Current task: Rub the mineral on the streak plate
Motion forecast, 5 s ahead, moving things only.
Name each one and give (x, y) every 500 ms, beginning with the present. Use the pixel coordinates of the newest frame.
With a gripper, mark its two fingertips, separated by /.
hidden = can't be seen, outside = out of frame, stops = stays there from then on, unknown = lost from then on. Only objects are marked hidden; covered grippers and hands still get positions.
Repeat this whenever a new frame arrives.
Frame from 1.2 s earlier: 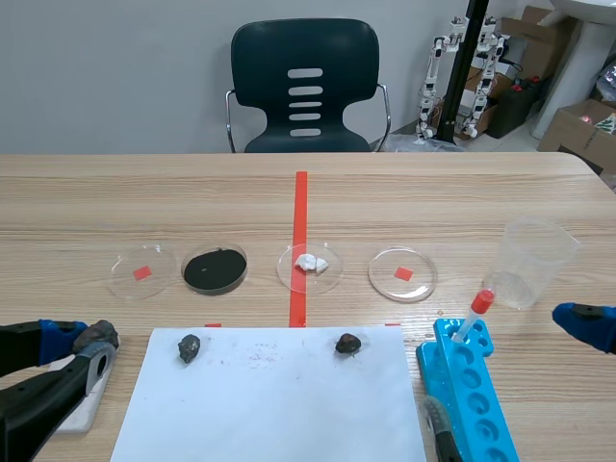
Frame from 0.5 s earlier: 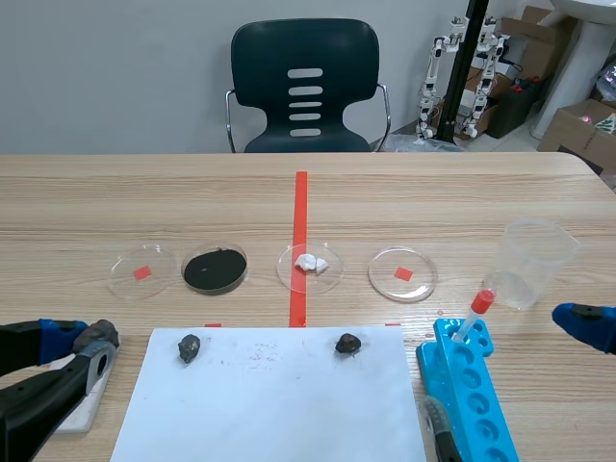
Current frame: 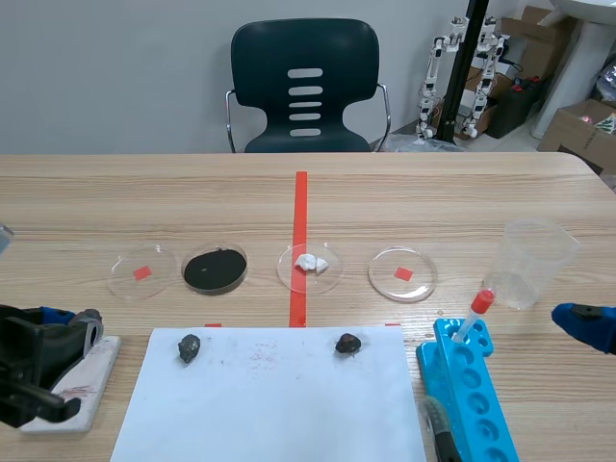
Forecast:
dark gray mineral: (86, 323) hidden (76, 351) (79, 349) (80, 348) (89, 346) (105, 341) (89, 343) (79, 345) (86, 345) (64, 346)
robot's left gripper: (73, 321)/(85, 325) (46, 327)/(59, 326) (65, 345)/(77, 343) (70, 344)/(82, 342) (68, 344)/(80, 342) (73, 344)/(85, 342) (99, 332)/(110, 329) (79, 336)/(91, 334) (64, 338)/(76, 336) (79, 337)/(90, 336) (87, 337)/(98, 335)

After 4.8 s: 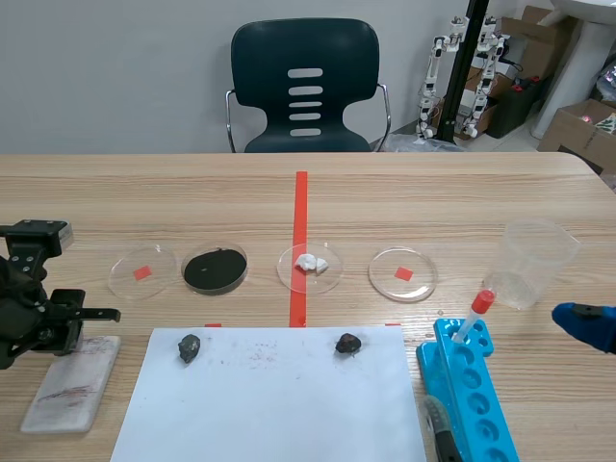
dark gray mineral: (64, 346) (63, 346) (71, 346) (82, 346) (69, 337) (105, 311) (141, 286) (157, 287) (158, 305) (159, 320) (159, 320)
robot's left gripper: (59, 337)/(71, 337) (93, 336)/(104, 335) (59, 339)/(71, 338) (93, 339)/(104, 338) (45, 340)/(58, 339) (97, 242)/(109, 243) (143, 253)/(155, 261) (144, 327)/(156, 339) (144, 316)/(157, 328) stops

